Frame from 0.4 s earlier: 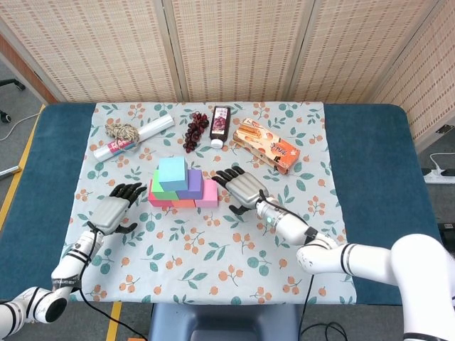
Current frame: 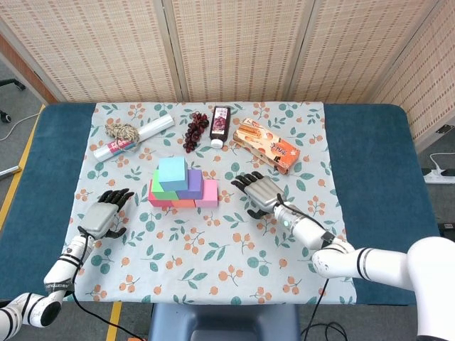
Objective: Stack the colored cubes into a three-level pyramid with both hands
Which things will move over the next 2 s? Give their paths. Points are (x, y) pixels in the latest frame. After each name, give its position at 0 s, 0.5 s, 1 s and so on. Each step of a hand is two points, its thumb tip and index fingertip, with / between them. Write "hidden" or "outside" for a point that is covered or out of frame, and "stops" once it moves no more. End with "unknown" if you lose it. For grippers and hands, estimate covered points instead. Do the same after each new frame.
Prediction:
left robot hand: (126, 229)/(134, 193) (135, 229)/(144, 194) (141, 230)/(148, 196) (141, 231)/(148, 196) (131, 229)/(138, 194)
right robot hand: (247, 210)/(231, 183) (239, 215)/(223, 189) (233, 215)/(218, 189) (233, 215)/(217, 190) (243, 211)/(227, 183)

